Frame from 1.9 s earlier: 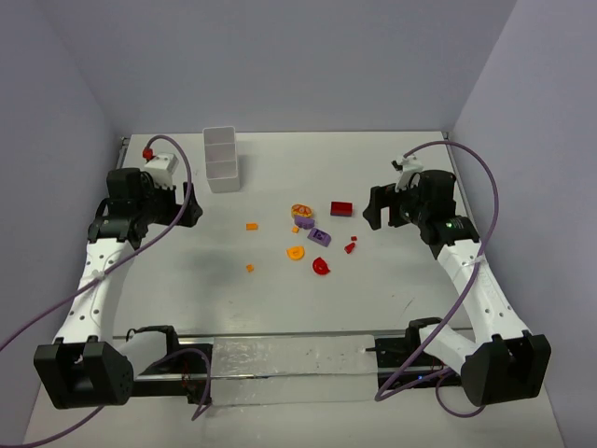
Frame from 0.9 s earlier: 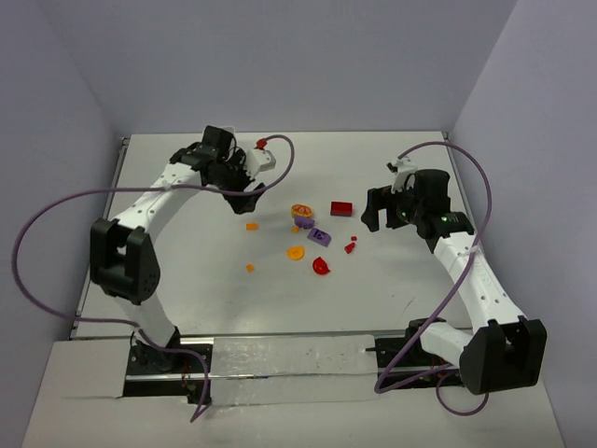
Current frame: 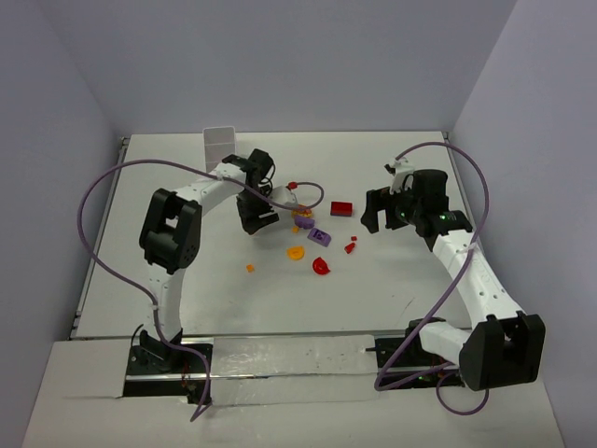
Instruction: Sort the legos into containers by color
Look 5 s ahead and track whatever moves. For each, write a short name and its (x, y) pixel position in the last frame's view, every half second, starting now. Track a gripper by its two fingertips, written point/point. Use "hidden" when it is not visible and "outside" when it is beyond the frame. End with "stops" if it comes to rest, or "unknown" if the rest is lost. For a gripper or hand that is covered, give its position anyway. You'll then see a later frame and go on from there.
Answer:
robot's left gripper: (248, 217)/(252, 234) (253, 224)/(255, 234) (253, 232)/(253, 234) (217, 145)/(220, 146) (214, 144)/(217, 144) (215, 130)/(217, 130) (214, 134)/(221, 134) (221, 136)/(234, 141) (247, 237)/(249, 254) (251, 262)/(247, 279) (252, 256)/(248, 271)
robot's right gripper: (362, 219)/(389, 211) (361, 222)/(388, 214) (361, 222)/(388, 215) (361, 217)/(388, 210) (361, 196)/(389, 188) (358, 200)/(385, 193) stops

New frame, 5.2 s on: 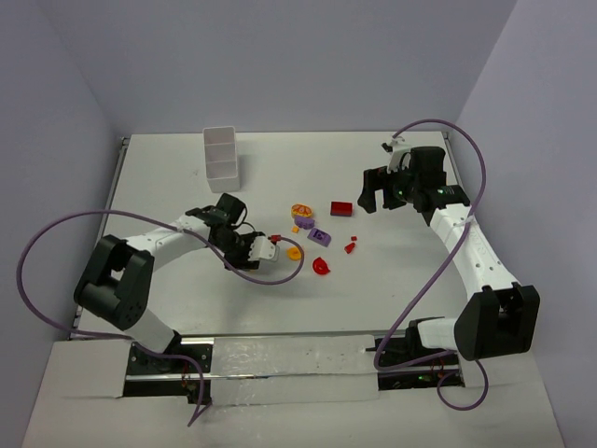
robot's left gripper: (253, 256)/(249, 270) (251, 264)/(249, 274) (253, 265)/(252, 270) (233, 174)/(237, 178) (222, 144)/(227, 145) (217, 140)/(222, 140) (216, 139)/(221, 139) (211, 135)/(223, 135) (218, 133)/(231, 134) (282, 212)/(291, 225) (293, 256)/(300, 274)

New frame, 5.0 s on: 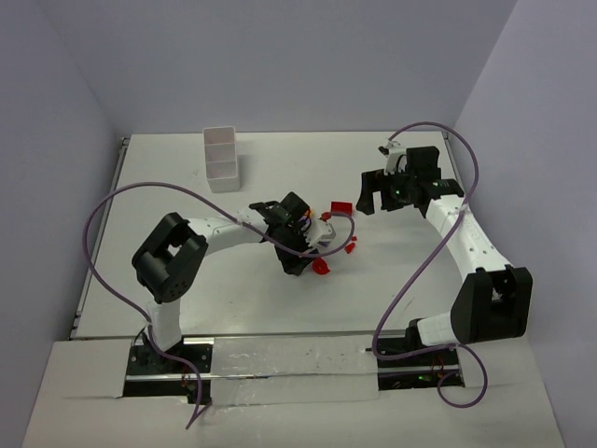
robot's left gripper: (293, 256)/(300, 274) (295, 244)/(301, 261) (291, 241)/(299, 258) (294, 242)/(299, 252) (269, 204)/(277, 211) (219, 126)/(231, 127) (216, 121)/(227, 121) (214, 128)/(225, 128) (212, 134)/(223, 133) (208, 129)/(226, 129) (244, 141)/(260, 147)

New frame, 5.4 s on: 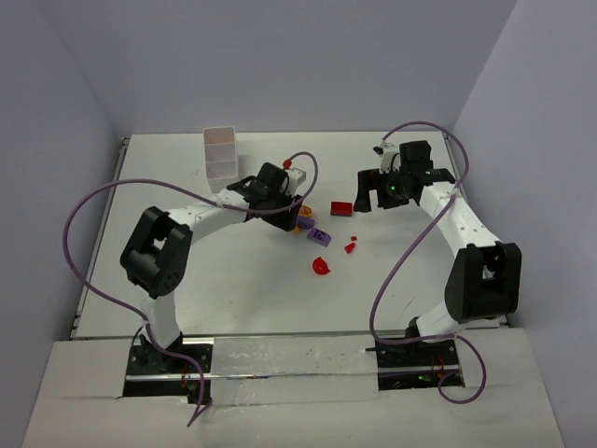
robot's left gripper: (279, 219)/(294, 227) (289, 225)/(301, 232) (291, 229)/(298, 232) (292, 228)/(294, 229) (236, 164)/(239, 164) (221, 137)/(224, 137) (215, 139)/(218, 139) (210, 135)/(221, 135) (216, 118)/(230, 118) (225, 146)/(238, 148) (231, 157)/(243, 158)
robot's right gripper: (355, 208)/(380, 204) (356, 208)/(381, 204) (356, 208)/(381, 204) (356, 209)/(381, 204) (356, 209)/(381, 204) (356, 208)/(381, 203) (356, 208)/(381, 204) (356, 209)/(381, 204) (334, 220)/(357, 208) (313, 225)/(333, 212) (293, 215)/(312, 198)

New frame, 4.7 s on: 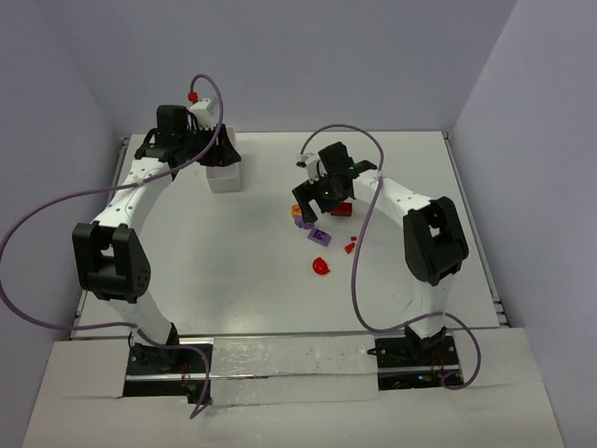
orange patterned oval lego: (301, 211) (301, 211) (303, 211) hidden hidden (287, 226) (284, 227) (284, 231) (283, 234) (280, 233) (270, 222)
purple rounded lego: (304, 222) (304, 222) (305, 222) hidden hidden hidden hidden hidden hidden hidden (280, 227)
robot's left gripper: (228, 157)/(240, 158) (233, 159)/(246, 160) (232, 164)/(246, 165) (231, 174)/(244, 174) (234, 178)/(244, 181) (264, 218)/(273, 229) (273, 226)/(282, 238) (277, 231)/(283, 241) (279, 233)/(284, 240) (280, 234)/(284, 239) (255, 214)/(258, 218)
robot's right gripper: (304, 221)/(324, 207) (294, 220)/(309, 202) (299, 226)/(310, 210) (308, 230)/(315, 213) (308, 225)/(309, 200) (296, 238)/(292, 216) (291, 243)/(287, 222) (290, 240)/(287, 221) (291, 245)/(287, 227) (292, 248)/(288, 224) (304, 241)/(314, 206)

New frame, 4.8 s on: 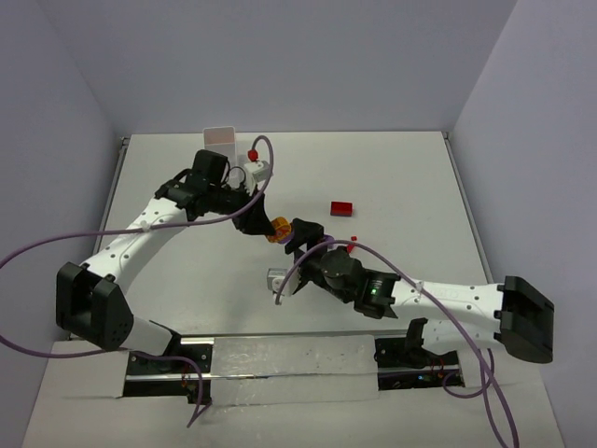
orange patterned oval lego: (278, 230) (260, 214) (259, 217) (260, 220) (260, 222) (259, 223) (256, 225) stops
purple rounded lego: (287, 237) (272, 217) (272, 220) (273, 224) (272, 227) (270, 229) (268, 232) stops
robot's left gripper: (272, 226)/(275, 231) (253, 210)/(255, 216) (254, 214)/(253, 219) (253, 218)/(252, 223) (255, 218)/(253, 223) (255, 220)/(252, 225) (256, 217)/(251, 229) (265, 230)/(264, 240) (267, 226)/(266, 233) stops
robot's right gripper: (295, 248)/(294, 220) (314, 217)/(332, 186) (295, 223)/(300, 206) (283, 225)/(288, 208) (274, 230)/(277, 216) (275, 228)/(277, 220) (272, 230)/(274, 222) (271, 232)/(273, 224) (273, 234)/(275, 226) (273, 241)/(277, 225) (271, 238)/(272, 230)

